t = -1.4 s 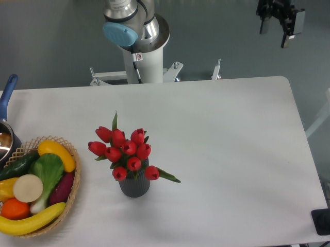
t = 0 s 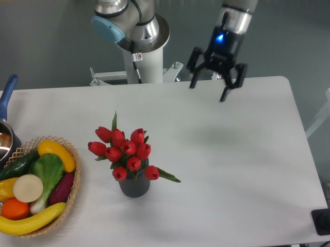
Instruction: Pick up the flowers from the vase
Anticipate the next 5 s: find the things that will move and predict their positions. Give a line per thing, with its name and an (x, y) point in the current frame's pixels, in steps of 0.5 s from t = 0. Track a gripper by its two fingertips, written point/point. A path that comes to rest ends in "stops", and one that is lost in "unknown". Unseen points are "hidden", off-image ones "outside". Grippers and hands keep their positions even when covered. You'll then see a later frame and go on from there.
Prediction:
red tulip bouquet: (128, 154) (128, 154) (128, 154) (128, 154) (127, 154) (127, 154) (127, 154) (123, 151) (120, 151) stops
gripper: (218, 102)/(190, 90) (180, 128)/(156, 110) (162, 145)/(140, 124) (154, 154)/(133, 132) (144, 164)/(125, 140) (138, 168)/(120, 143) (141, 169)/(122, 145) (133, 166)/(122, 152) (132, 166)/(122, 153) (127, 166)/(121, 157) (128, 164)/(122, 157)

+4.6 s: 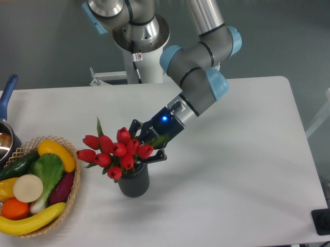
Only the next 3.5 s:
red tulip bouquet: (118, 152) (119, 150) (119, 141) (114, 131) (115, 122) (115, 113) (135, 103) (201, 101)
gripper: (127, 166)/(121, 157) (128, 164)/(123, 157) (128, 154)/(122, 146) (122, 145)/(116, 138) (123, 140)/(116, 132) (123, 134)/(115, 126) (131, 127)/(122, 118) (205, 122)/(194, 116)

